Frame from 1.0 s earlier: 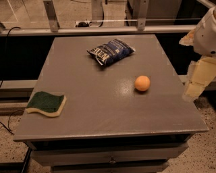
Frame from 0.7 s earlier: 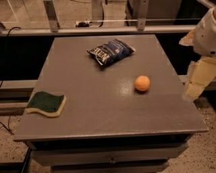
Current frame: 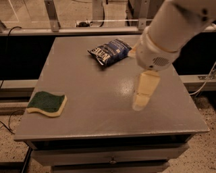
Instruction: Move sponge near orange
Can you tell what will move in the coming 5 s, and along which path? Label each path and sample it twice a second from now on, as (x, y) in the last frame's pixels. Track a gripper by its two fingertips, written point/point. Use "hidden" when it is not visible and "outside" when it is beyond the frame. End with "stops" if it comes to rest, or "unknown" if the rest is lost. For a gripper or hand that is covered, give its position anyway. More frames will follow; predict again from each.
green and yellow sponge: (47, 104) (47, 104) (47, 104) (47, 104) (47, 104) (50, 103) (58, 97) (75, 82) (89, 71) (99, 70) (105, 71)
robot gripper: (137, 108)/(129, 54) (103, 114)/(94, 61) (65, 123)/(59, 69) (44, 128)/(40, 77) (33, 127)/(34, 83) (38, 114)/(42, 92) (48, 105)/(52, 87) (67, 91)/(70, 73) (84, 80)/(81, 63) (93, 77)/(88, 61) (100, 78)/(95, 61)

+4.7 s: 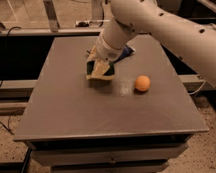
green and yellow sponge: (101, 70) (107, 71) (114, 72) (119, 73) (125, 75) (128, 77) stops
orange: (142, 83) (142, 83) (142, 83) (142, 83) (147, 86) (152, 90) (153, 90) (153, 87) stops
robot gripper: (96, 77)/(90, 61) (102, 78)/(97, 62) (109, 79)/(104, 63) (114, 79)/(110, 63) (119, 82)/(115, 64) (123, 87)/(118, 63) (126, 92)/(117, 52) (126, 83)/(120, 48) (132, 75)/(129, 41) (145, 67)/(144, 33) (162, 57)/(165, 23)

